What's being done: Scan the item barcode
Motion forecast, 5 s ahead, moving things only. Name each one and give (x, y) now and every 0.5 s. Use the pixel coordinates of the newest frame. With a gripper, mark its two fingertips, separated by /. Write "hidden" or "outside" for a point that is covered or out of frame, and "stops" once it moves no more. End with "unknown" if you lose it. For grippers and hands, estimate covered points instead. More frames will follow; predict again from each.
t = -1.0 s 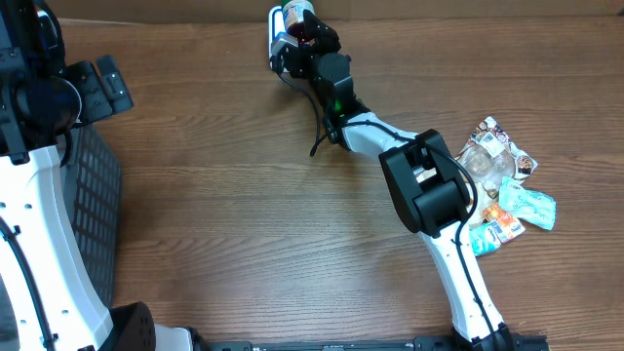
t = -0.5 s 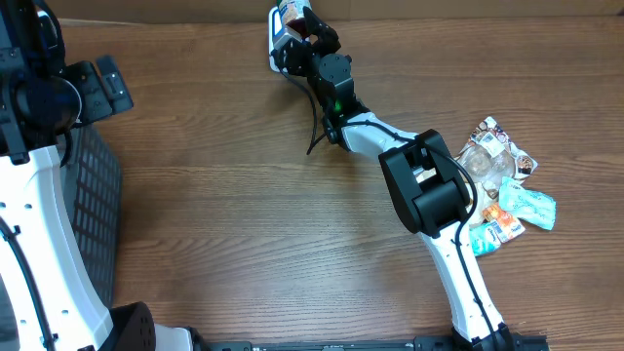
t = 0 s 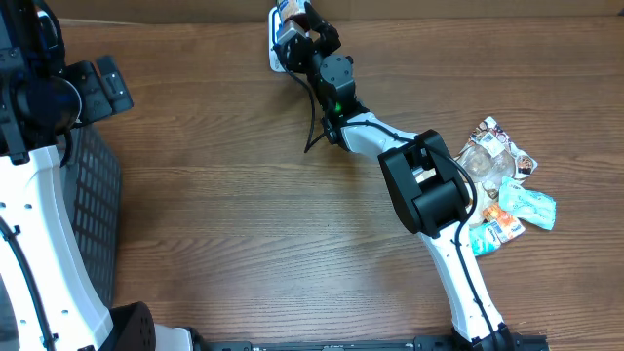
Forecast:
jar with green lid: (293, 9) (277, 22) (297, 50) (370, 100) (444, 151) (445, 147) (446, 143) stops
robot's right gripper: (287, 24)/(308, 7) (279, 3)/outside (289, 106)/(313, 97) (385, 133)/(415, 133) (433, 133)/(474, 155) (444, 85)/(495, 112) (531, 102)/(600, 133) (587, 124)/outside (489, 165)/(538, 169) (460, 187)/(504, 192) (452, 192)/(495, 197)

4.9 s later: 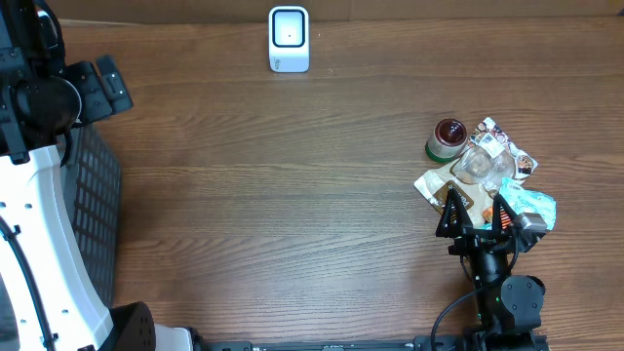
robot's left gripper: (50, 113)/(116, 88) (50, 113)/(116, 88) (79, 125)/(149, 107) (118, 139)/(183, 134) (147, 197)/(204, 197) (163, 206)/(214, 205) stops

